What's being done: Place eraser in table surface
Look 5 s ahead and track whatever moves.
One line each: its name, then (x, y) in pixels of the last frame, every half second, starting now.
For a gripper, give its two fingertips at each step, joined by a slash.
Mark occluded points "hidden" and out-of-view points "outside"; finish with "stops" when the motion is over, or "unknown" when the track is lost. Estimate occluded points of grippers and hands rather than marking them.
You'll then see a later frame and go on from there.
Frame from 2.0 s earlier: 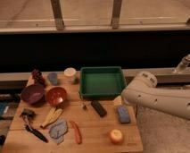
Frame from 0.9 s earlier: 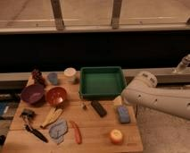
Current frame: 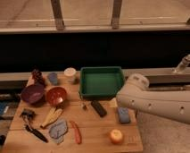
robot's right gripper: (112, 105)/(133, 99) (97, 107)/(117, 98) (93, 111)/(109, 98) (91, 107)/(104, 92) (91, 106)/(104, 91) (89, 109)/(101, 95) (89, 110)/(101, 97) (90, 111)/(103, 98) (95, 112)/(107, 100) (95, 113)/(107, 103) (98, 111)/(103, 107)

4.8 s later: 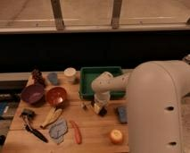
black eraser: (99, 108) (100, 107) (99, 107) (101, 99) (102, 93) (104, 91) (103, 94) (100, 101) (97, 107) (97, 109) (98, 109)
robot's right gripper: (97, 112)/(105, 105) (99, 110)/(102, 108) (100, 109)/(102, 107) (102, 102)/(104, 100) (105, 92)/(108, 89) (106, 90)/(109, 87) (104, 94)/(107, 92) (100, 103)/(103, 100) (97, 108)/(100, 105) (96, 113)/(102, 106) (92, 116)/(105, 104)

